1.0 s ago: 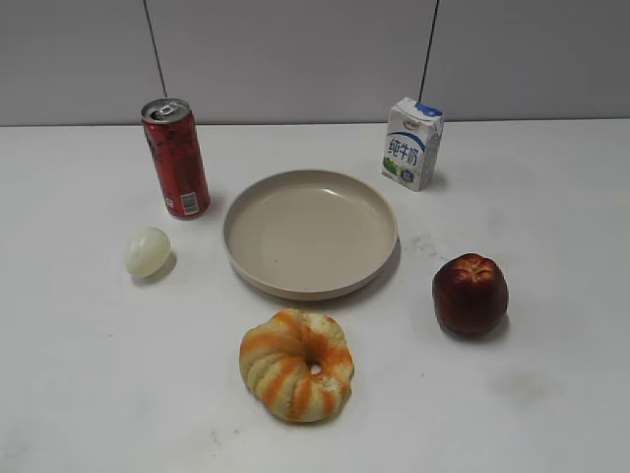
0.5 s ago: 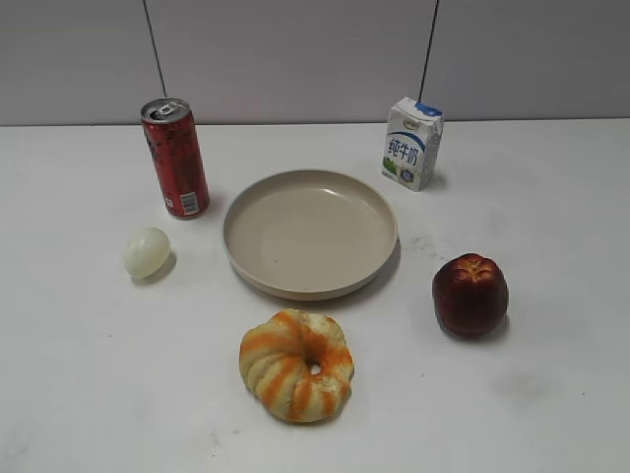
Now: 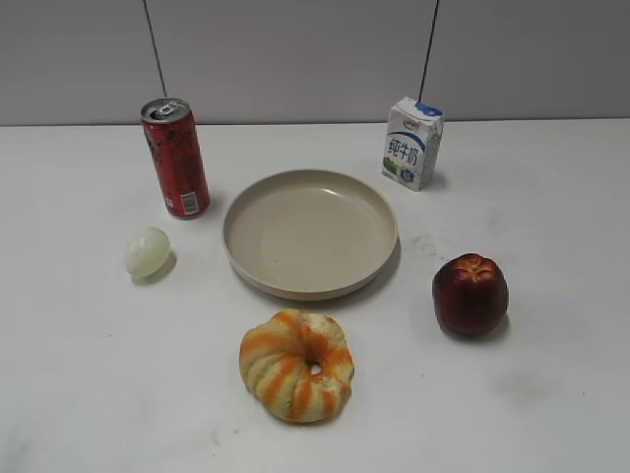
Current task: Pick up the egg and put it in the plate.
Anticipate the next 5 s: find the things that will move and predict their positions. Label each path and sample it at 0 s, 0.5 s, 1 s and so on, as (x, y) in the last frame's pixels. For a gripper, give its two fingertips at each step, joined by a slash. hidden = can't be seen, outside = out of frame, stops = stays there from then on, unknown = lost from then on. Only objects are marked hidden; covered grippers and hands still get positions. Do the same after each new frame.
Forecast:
white egg: (148, 252) (148, 252) (148, 252) (148, 252) (146, 256) (208, 191) (282, 150) hidden (291, 239) stops
robot's left gripper: outside outside (88, 214)/(144, 236) (133, 246)/(180, 264) (144, 256)/(175, 269) (175, 201)/(209, 210) (289, 163)/(322, 176) (284, 232)/(324, 252) (269, 149)/(318, 173) (63, 97)/(117, 136) outside

